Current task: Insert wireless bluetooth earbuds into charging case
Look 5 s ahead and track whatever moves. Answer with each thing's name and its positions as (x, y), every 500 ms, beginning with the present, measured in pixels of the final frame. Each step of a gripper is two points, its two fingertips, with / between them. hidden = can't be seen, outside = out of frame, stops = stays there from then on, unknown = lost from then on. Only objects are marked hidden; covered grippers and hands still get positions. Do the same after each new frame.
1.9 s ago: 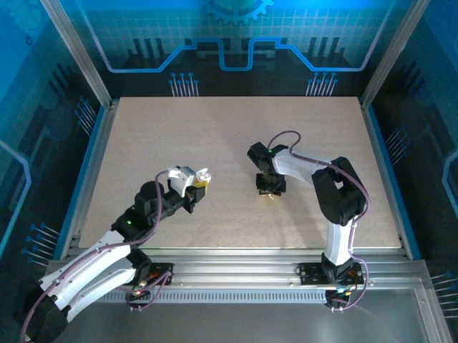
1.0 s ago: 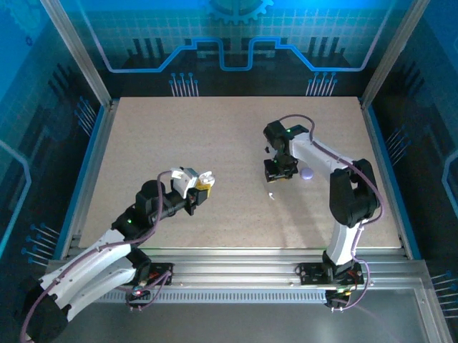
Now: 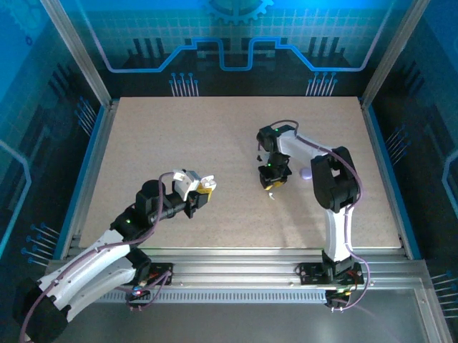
white round charging case: (208, 183) (208, 183) (208, 183) (208, 183) (208, 183) (211, 183) (221, 185) (233, 185) (239, 181) (242, 177) (245, 172)
white wireless earbud: (271, 196) (271, 196) (272, 196) (272, 197) (274, 197) (274, 193) (271, 184) (266, 175) (262, 171) (259, 168) (255, 166)
robot's left gripper: (207, 185)/(210, 189) (207, 185)/(210, 189) (207, 185)/(210, 189) (206, 185)/(210, 189) (206, 185)/(210, 189) (209, 185)/(212, 189) (220, 187)/(223, 191) (231, 188)/(234, 192) (242, 181)/(245, 185) (245, 176)/(248, 180) (246, 174)/(249, 177)
robot's right gripper: (270, 187)/(277, 185) (269, 191)/(276, 189) (270, 192)/(276, 190) (271, 192)/(277, 191) (273, 194)/(277, 193) (273, 189)/(277, 188) (270, 179)/(274, 179) (267, 170)/(271, 171) (264, 162)/(267, 163) (259, 160)/(262, 161) (256, 158)/(259, 160)

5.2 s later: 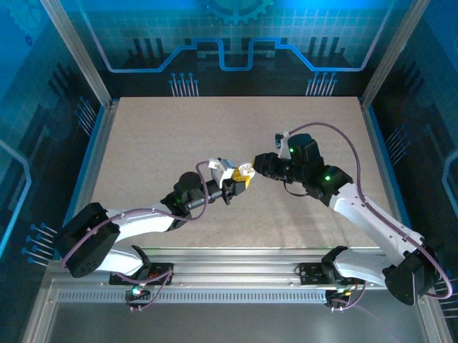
white round charging case: (246, 171) (246, 170) (246, 169) (247, 169) (248, 170) (250, 172) (251, 172) (251, 173) (252, 174) stops
white wireless earbud: (253, 165) (252, 167) (251, 167) (250, 167) (251, 168) (253, 169) (253, 170) (253, 171) (254, 173) (254, 175) (255, 177)
robot's left gripper: (246, 172)/(249, 176) (247, 171)/(250, 175) (247, 170)/(250, 174) (247, 170)/(250, 174) (249, 172)/(251, 176) (250, 173)/(252, 177) (251, 174)/(253, 179) (251, 174)/(254, 179) (252, 176)/(254, 181) stops
robot's right gripper: (255, 159)/(258, 161) (255, 159)/(258, 160) (254, 160)/(257, 161) (254, 161)/(257, 162) (255, 161)/(258, 161) (257, 160)/(260, 160) (257, 164)/(259, 164) (258, 165)/(260, 165) (257, 167)/(260, 167) (258, 169)/(260, 168) (259, 171)/(260, 169)

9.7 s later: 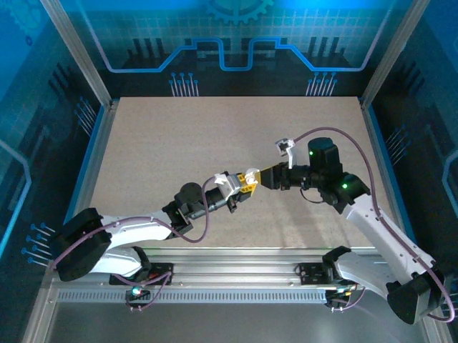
robot's left gripper: (252, 177)/(255, 182) (252, 175)/(255, 180) (252, 178)/(255, 183) (255, 183)/(257, 189) (255, 183)/(257, 189) (253, 181)/(255, 186) (247, 169)/(250, 173) (255, 169)/(258, 171) (256, 179)/(259, 178) (254, 179)/(261, 177) (245, 178)/(257, 176)
robot's right gripper: (257, 172)/(263, 170) (263, 169)/(271, 166) (271, 168)/(279, 159) (271, 178)/(273, 163) (259, 185)/(260, 169) (259, 186)/(259, 174) (266, 179)/(270, 167) (276, 172)/(287, 169) (283, 174)/(294, 175) stops

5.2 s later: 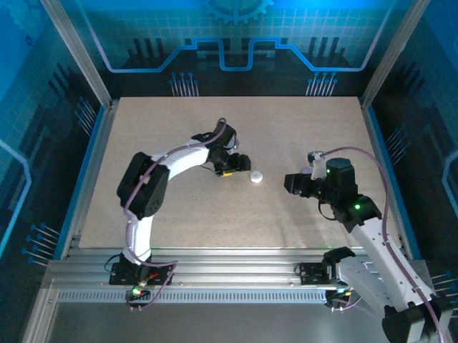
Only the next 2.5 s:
robot's left gripper: (231, 172)/(247, 170) (167, 153)/(193, 155) (138, 169)/(163, 166) (141, 160)/(166, 158) stops
robot's right gripper: (288, 174)/(301, 175) (305, 171)/(330, 173) (306, 168)/(330, 169) (296, 161)/(320, 159) stops

